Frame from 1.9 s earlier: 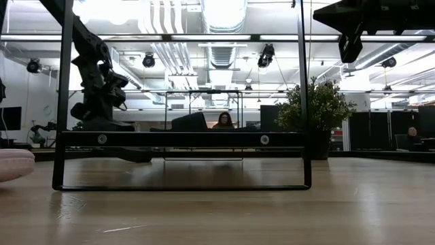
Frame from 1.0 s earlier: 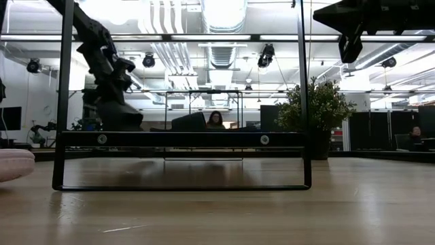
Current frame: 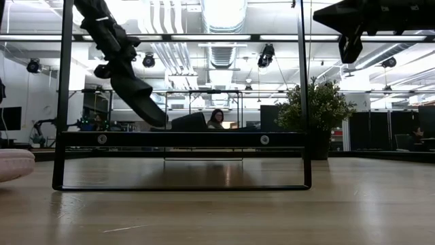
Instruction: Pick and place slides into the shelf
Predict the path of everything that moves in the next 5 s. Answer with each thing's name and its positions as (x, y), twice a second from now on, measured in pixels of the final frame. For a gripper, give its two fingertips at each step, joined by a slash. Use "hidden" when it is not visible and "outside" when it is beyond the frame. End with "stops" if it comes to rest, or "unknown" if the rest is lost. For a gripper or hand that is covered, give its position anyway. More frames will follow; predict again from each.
black slide sandal: (138, 101) (159, 71) (172, 48) (185, 26) (196, 8) (203, 4) (210, 1) (203, 18) (201, 22) (200, 24) (193, 28)
robot's left gripper: (131, 79)/(131, 78) (148, 56)/(148, 56) (163, 29)/(163, 29) (168, 4)/(168, 4) outside outside outside outside (175, 7)/(175, 7) (175, 6)/(175, 6) (171, 7)/(171, 6)

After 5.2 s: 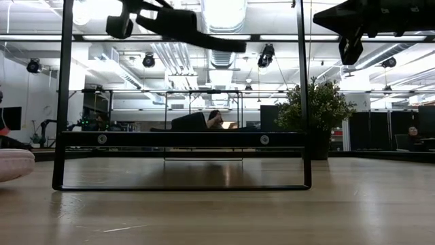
black slide sandal: (189, 31) (187, 46) (181, 76) (177, 95) (177, 98) (179, 109) (192, 112) (204, 118) (205, 122) stops
robot's left gripper: (166, 9)/(166, 9) (163, 21)/(163, 21) (161, 41)/(161, 41) (152, 67)/(152, 67) (147, 81)/(147, 81) (152, 84)/(152, 84) (165, 88)/(165, 88) (176, 98)/(176, 98) (174, 102)/(174, 102) (174, 104)/(174, 104) (174, 107)/(174, 107)

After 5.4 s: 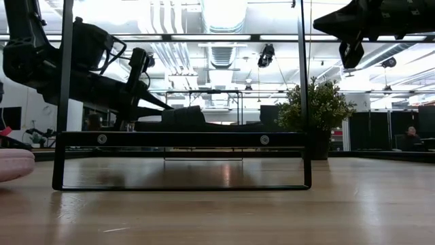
robot's left gripper: (173, 110)/(173, 110) (171, 116)/(174, 105) (170, 116)/(174, 103) (161, 114)/(166, 101) (158, 71)/(159, 57) (150, 6)/(150, 5) outside outside outside outside (104, 4)/(104, 3)
robot's right gripper: (313, 25)/(313, 25) (313, 25)/(313, 25) (313, 25)/(313, 25) (313, 25)/(313, 26) (313, 24)/(313, 25) (313, 17)/(313, 17) (313, 12)/(313, 12) outside outside outside outside

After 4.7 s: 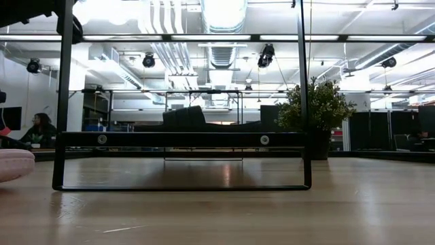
robot's left gripper: outside (109, 9)/(109, 9) (112, 12)/(112, 12) (107, 6)/(107, 6) (106, 5)/(106, 4) (107, 7)/(107, 6) stops

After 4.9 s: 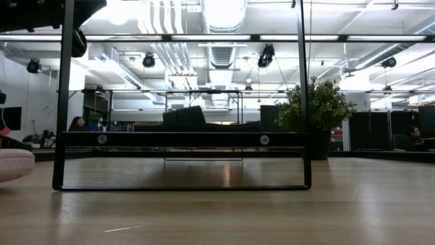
pink slide sandal: hidden hidden (411, 20) (384, 1) hidden hidden hidden (287, 1) (257, 5) (224, 20) (218, 26)
robot's left gripper: (108, 8)/(108, 8) (108, 8)/(108, 8) (107, 7)/(107, 7) (106, 5)/(106, 5) (105, 2)/(105, 2) outside stops

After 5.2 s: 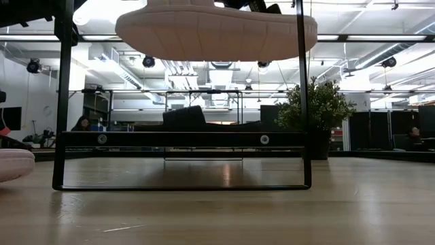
pink slide sandal: (215, 29) (223, 46) (219, 71) (204, 77) (203, 74) (209, 88) (206, 93) (208, 94) (209, 95) (191, 96) (165, 97)
black metal shelf: (182, 95) (182, 95) (182, 95) (182, 95) (182, 95) (182, 95) (182, 95) (182, 95) (182, 95) (168, 96) (147, 97)
pink slide sandal: (14, 165) (14, 165) (14, 165) (14, 165) (14, 165) (14, 165) (14, 165) (14, 165) (14, 165) (10, 164) (3, 163)
robot's right gripper: outside (194, 16)/(194, 16) (186, 41)/(186, 41) (170, 48)/(170, 48) (169, 39)/(169, 39) (172, 57)/(172, 57) (168, 55)/(168, 56) (170, 54)/(170, 54) (175, 63)/(175, 63) (161, 64)/(161, 64) (139, 69)/(139, 69)

